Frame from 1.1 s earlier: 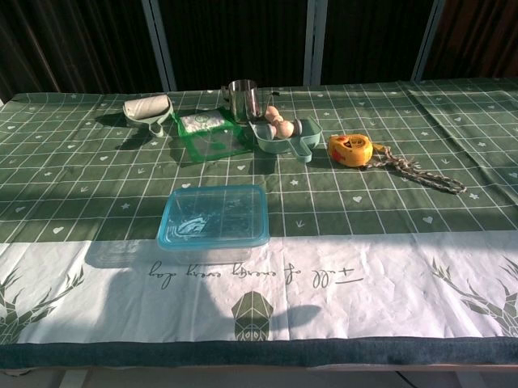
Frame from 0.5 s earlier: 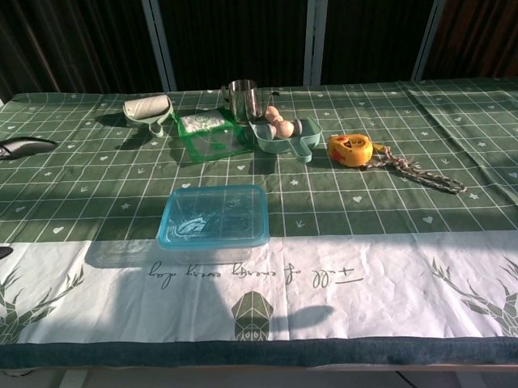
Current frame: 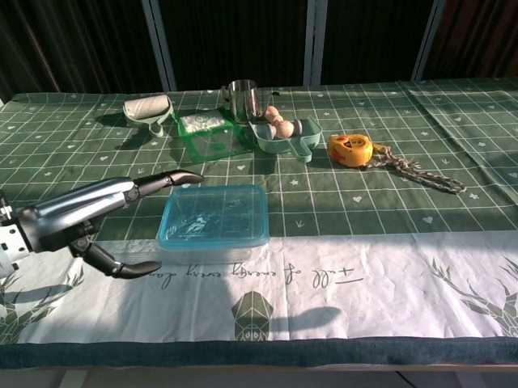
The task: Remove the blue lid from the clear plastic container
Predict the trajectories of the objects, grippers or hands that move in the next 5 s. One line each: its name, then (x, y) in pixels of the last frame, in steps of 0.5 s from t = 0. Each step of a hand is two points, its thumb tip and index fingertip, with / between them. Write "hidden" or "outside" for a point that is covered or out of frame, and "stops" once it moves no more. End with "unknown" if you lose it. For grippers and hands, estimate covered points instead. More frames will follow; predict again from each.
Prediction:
blue plastic lid: (215, 216) (215, 216) (230, 220) (257, 226) (275, 234) (278, 235) stops
clear plastic container: (215, 226) (215, 226) (231, 231) (257, 238) (274, 245) (278, 247) stops
left robot hand: (159, 264)/(202, 179) (185, 258)/(222, 180) (208, 260)/(241, 180) (236, 268)/(265, 181) (254, 276)/(284, 188) (257, 278)/(287, 190) (257, 279)/(286, 191) (257, 280)/(286, 192) (257, 281)/(286, 193) (258, 282)/(287, 195) (258, 288)/(290, 198)
right robot hand: outside outside outside outside (391, 272)/(357, 230) (341, 274)/(322, 247) (328, 274)/(313, 252) (329, 272)/(314, 249) (330, 267)/(316, 243) (328, 257)/(314, 232) (319, 246)/(309, 225)

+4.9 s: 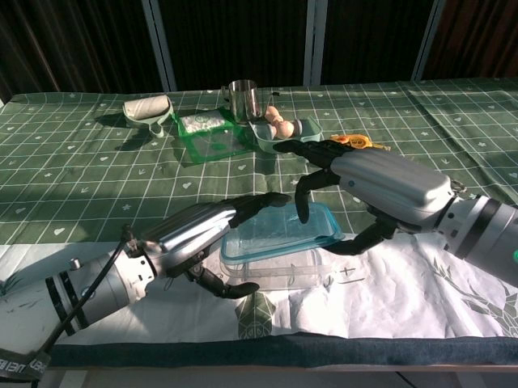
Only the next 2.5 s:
blue plastic lid: (280, 231) (281, 223) (292, 176) (407, 164) (409, 211) (409, 211)
clear plastic container: (279, 249) (278, 251) (274, 232) (264, 239) stops
left robot hand: (258, 287)/(290, 198) (256, 285)/(286, 192) (239, 248)/(273, 158) (112, 214)/(140, 129) (28, 221)/(53, 132) outside
right robot hand: (321, 246)/(304, 221) (314, 239)/(325, 225) (325, 195)/(342, 183) (430, 178)/(446, 168) (454, 247)/(433, 178) outside

